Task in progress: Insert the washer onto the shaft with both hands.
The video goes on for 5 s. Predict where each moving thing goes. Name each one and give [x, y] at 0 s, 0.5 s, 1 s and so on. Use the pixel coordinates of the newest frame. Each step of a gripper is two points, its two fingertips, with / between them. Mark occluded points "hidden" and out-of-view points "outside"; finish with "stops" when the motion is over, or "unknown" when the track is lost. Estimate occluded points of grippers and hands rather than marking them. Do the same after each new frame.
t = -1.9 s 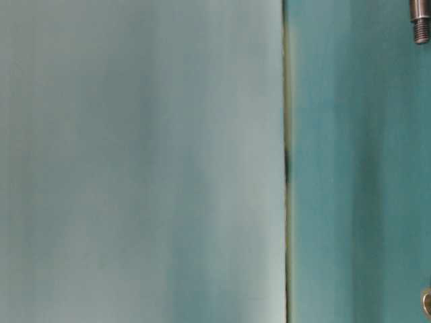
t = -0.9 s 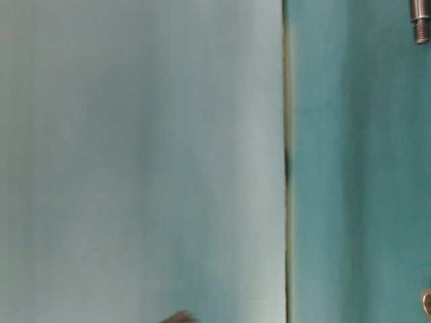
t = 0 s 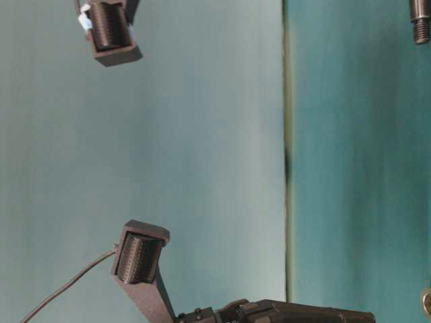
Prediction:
left gripper: [372, 320]/[374, 322] [368, 301]/[371, 306] [368, 297]/[394, 312] [382, 295]/[423, 316] [414, 296]/[430, 319] [422, 295]/[430, 312] [422, 294]/[430, 313] [422, 294]/[430, 313] [424, 294]/[430, 310] [427, 294]/[430, 305] [430, 294]/[430, 300]
right gripper: outside outside outside [352, 3]/[378, 0] [375, 0]/[401, 0] [395, 0]/[421, 0] [400, 0]/[427, 0] [403, 1]/[430, 0] [408, 1]/[430, 0] [414, 0]/[430, 0] [421, 0]/[430, 0]

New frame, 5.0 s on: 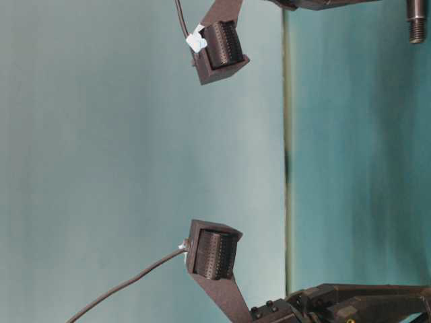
threaded steel shaft: [416, 11] [404, 32] [396, 43] [393, 38] [359, 71] [359, 71] [357, 78] [346, 95] [334, 108] [326, 113] [325, 114]
thick metal washer: [428, 301] [413, 284] [382, 261] [326, 228] [297, 207] [302, 176] [301, 156] [302, 156] [304, 155] [308, 152] [314, 139]
left gripper: [430, 294]/[430, 301] [413, 276]/[420, 282] [378, 251]/[390, 256] [317, 216]/[332, 220] [287, 196]/[299, 196] [294, 165]/[303, 165] [292, 144]/[302, 143] [293, 143]/[304, 143] [294, 143]/[305, 143] [300, 140]/[310, 140] [309, 126]/[317, 126]
right gripper: [421, 0]/[430, 0] [413, 12]/[423, 7] [407, 17]/[419, 10] [407, 11]/[418, 6] [378, 48]/[390, 42] [379, 49]/[391, 42] [376, 57]/[388, 50] [367, 74]/[379, 68] [356, 89]/[368, 84] [347, 95]/[359, 91] [345, 97]/[358, 92]

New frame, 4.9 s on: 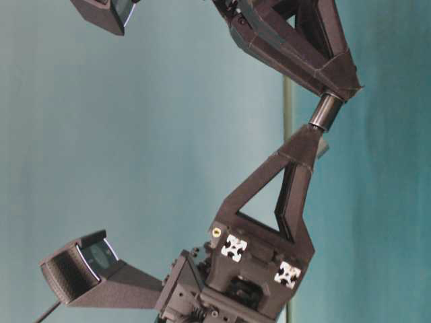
threaded steel shaft: [325, 114] [323, 114] [319, 115] [317, 117] [319, 117] [322, 118] [336, 112] [341, 110] stops
thick metal washer: [314, 142] [318, 126] [325, 116] [330, 108] [332, 105] [333, 103] [343, 98] [347, 96] stops
left gripper: [309, 129]/[317, 129] [311, 113]/[320, 113] [318, 103]/[327, 103] [324, 96]/[334, 95] [330, 96]/[342, 94] [335, 97]/[349, 95] [311, 186]/[329, 191] [292, 232]/[310, 242] [285, 243]/[302, 257] [286, 247]/[304, 262] [288, 249]/[306, 264]
right gripper: [345, 97]/[358, 92] [345, 97]/[358, 93] [345, 99]/[358, 95] [345, 99]/[358, 97] [346, 99]/[359, 95] [348, 98]/[360, 93] [358, 89]/[370, 84] [362, 85]/[374, 80] stops

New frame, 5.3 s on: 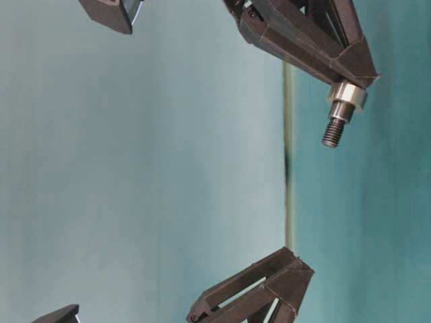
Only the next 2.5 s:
left gripper: [289, 250]/[307, 264] [271, 249]/[285, 264] [249, 265]/[258, 285] [231, 287]/[238, 314] stops

